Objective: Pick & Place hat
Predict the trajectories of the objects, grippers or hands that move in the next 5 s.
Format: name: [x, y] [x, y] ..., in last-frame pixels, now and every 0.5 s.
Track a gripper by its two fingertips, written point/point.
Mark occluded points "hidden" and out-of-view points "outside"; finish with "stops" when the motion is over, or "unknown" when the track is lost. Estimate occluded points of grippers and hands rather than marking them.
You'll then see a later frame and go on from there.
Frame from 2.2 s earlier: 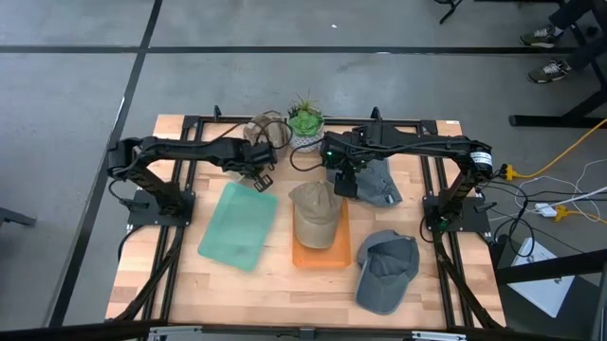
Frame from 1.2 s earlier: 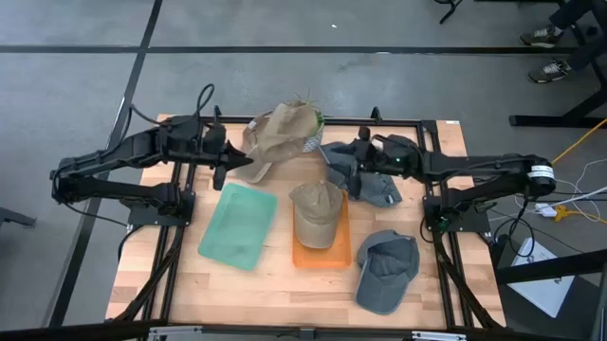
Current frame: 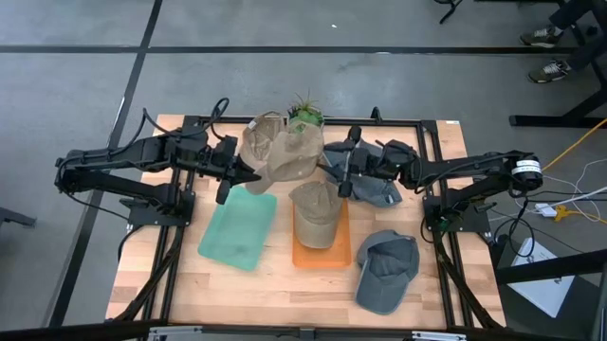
tan baseball cap: [287, 156] [287, 162] [287, 165] [296, 189] [304, 198] [310, 201] [318, 202] [322, 206] [324, 214] [326, 220] [327, 223]
robot's left gripper: [261, 177]/[261, 177] [261, 177]/[261, 178] [261, 176]/[261, 176] [262, 170]/[262, 175] [261, 165]/[262, 176] stops
robot's right gripper: [315, 164]/[318, 149] [316, 178]/[316, 162] [317, 175]/[316, 173] [317, 177]/[316, 175] [314, 176]/[314, 174] [320, 182]/[320, 180] [336, 183]/[336, 181] [338, 188]/[337, 186] [343, 201]/[342, 199] [340, 206]/[340, 204] [338, 209]/[338, 207]

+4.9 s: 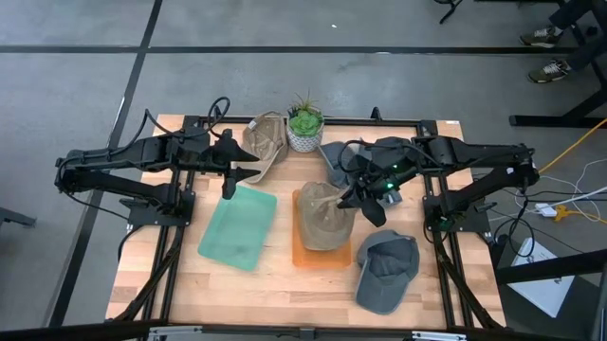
robot's right gripper: [338, 207]/[338, 205] [336, 216]/[335, 214] [325, 224]/[325, 222] [324, 225]/[325, 223] [327, 212]/[328, 210] [325, 201]/[326, 197] [331, 194]/[334, 182] [339, 176]/[344, 164] stops

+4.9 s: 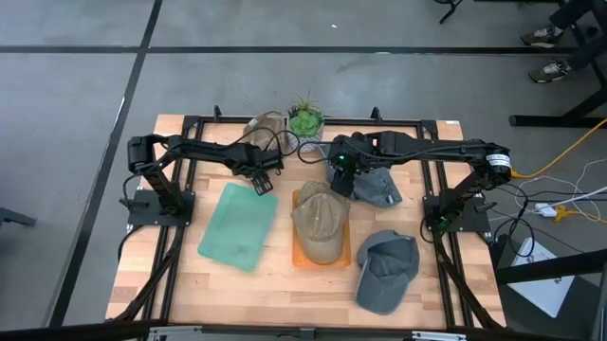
tan baseball cap: [265, 143] [268, 140] [264, 135] [263, 120] [269, 125] [279, 128] [280, 135] [280, 142] [282, 151] [281, 167] [299, 181]
robot's left gripper: [254, 165]/[259, 175] [256, 166]/[256, 167] [247, 156]/[248, 157] [241, 148]/[241, 148] [244, 151]/[244, 152] [256, 154]/[256, 155] [259, 159]/[259, 159] [255, 163]/[255, 164] [251, 161]/[251, 163] [252, 155]/[254, 167] [268, 154]/[265, 171]
robot's right gripper: [336, 174]/[341, 162] [336, 174]/[341, 162] [333, 170]/[338, 158] [305, 152]/[310, 138] [301, 137]/[309, 125] [301, 136]/[309, 123] [301, 137]/[306, 128] [300, 147]/[301, 144] [313, 165]/[313, 164] [315, 175]/[315, 173] [316, 175]/[316, 174]

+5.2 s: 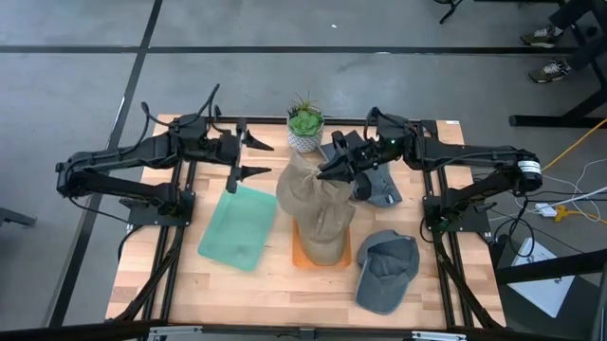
tan baseball cap: [305, 187] [297, 195] [292, 200] [289, 207] [274, 201] [265, 195] [265, 196] [270, 195] [269, 197] [266, 200] [264, 200]
robot's left gripper: [274, 151]/[272, 169] [290, 160]/[286, 179] [295, 170]/[290, 187] [285, 194]/[284, 195] [269, 188]/[269, 188] [260, 185]/[260, 185] [260, 185]/[260, 185] [261, 183]/[261, 183] [259, 189]/[258, 189] stops
robot's right gripper: [316, 176]/[316, 175] [307, 185]/[306, 183] [299, 192]/[298, 191] [300, 192]/[298, 190] [297, 189]/[293, 179] [292, 177]/[289, 165] [286, 177]/[283, 167] [293, 189]/[293, 188] [301, 195]/[301, 195] [291, 182]/[284, 172] [283, 171]/[278, 157]

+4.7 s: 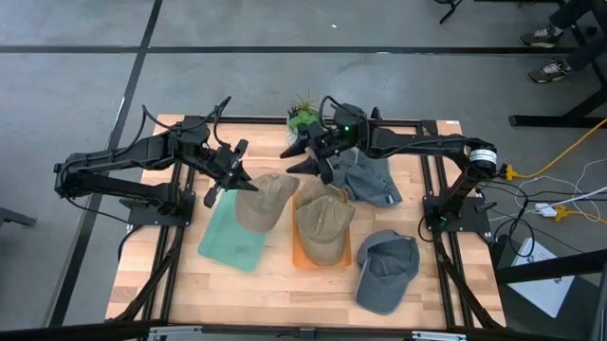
tan baseball cap: [265, 201] [264, 199] [267, 201] [276, 208] [284, 215] [292, 227] [315, 239] [316, 234] [319, 233] stops
robot's left gripper: [259, 189]/[258, 189] [259, 188]/[258, 189] [260, 185]/[260, 186] [261, 185]/[260, 186] [263, 178]/[259, 188] [263, 166]/[261, 177] stops
robot's right gripper: [286, 172]/[280, 159] [281, 177]/[274, 165] [279, 194]/[271, 184] [275, 190]/[274, 189] [280, 195]/[279, 195] [302, 218]/[302, 218] [322, 233]/[321, 232] [322, 233]/[322, 232] [320, 236]/[319, 235] [323, 224]/[323, 223] [323, 213]/[323, 213]

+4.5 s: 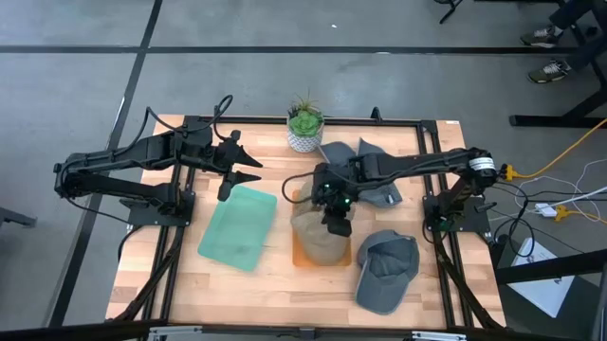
robot's right gripper: [323, 224]/[323, 223] [323, 213]/[323, 213] [322, 225]/[322, 224] [325, 221]/[325, 220] [324, 215]/[324, 214] [327, 213]/[329, 202] [326, 211]/[327, 197] [329, 203]/[329, 188] [332, 211]/[332, 197] [328, 207]/[328, 193] [329, 203]/[329, 188]

